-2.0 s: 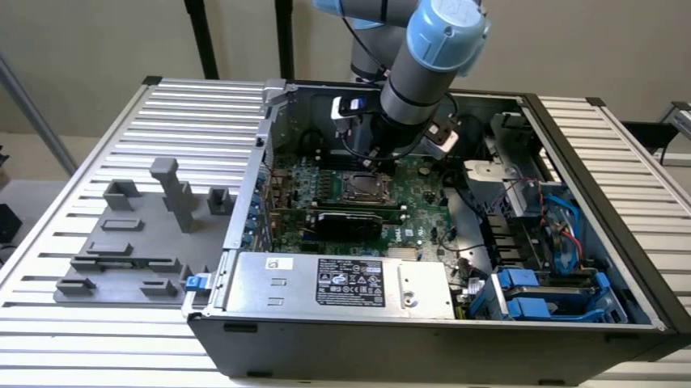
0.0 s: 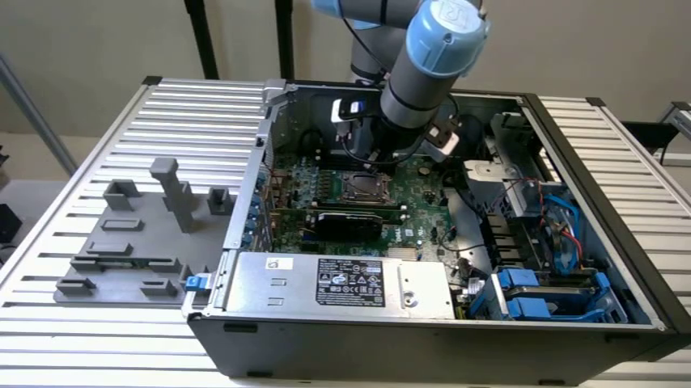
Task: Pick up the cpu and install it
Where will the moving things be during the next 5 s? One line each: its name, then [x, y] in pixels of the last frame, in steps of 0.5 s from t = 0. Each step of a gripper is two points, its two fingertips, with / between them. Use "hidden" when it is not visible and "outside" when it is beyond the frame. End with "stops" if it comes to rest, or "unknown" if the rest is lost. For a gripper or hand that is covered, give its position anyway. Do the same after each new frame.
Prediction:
gripper: [373, 169]/[373, 168] [373, 169]/[374, 169] [374, 168]/[374, 168] [374, 165]/[374, 165] [374, 164]/[375, 164] [372, 165]/[373, 165] [369, 167]/[369, 167] [366, 169]/[366, 169] [364, 171]/[364, 170] [361, 172]/[361, 172] [356, 174]/[356, 173]

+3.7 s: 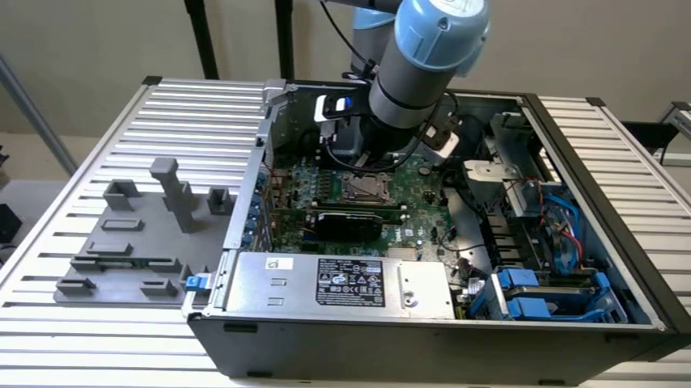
gripper: [365, 170]/[365, 169] [363, 171]/[363, 171] [359, 173]/[360, 173] [354, 174]/[354, 174] [353, 177]/[353, 177] [352, 178]/[352, 178] [349, 181]/[349, 181] [347, 184]/[347, 183] [344, 186]/[345, 185] [341, 188]/[342, 188] [339, 191]/[339, 190]

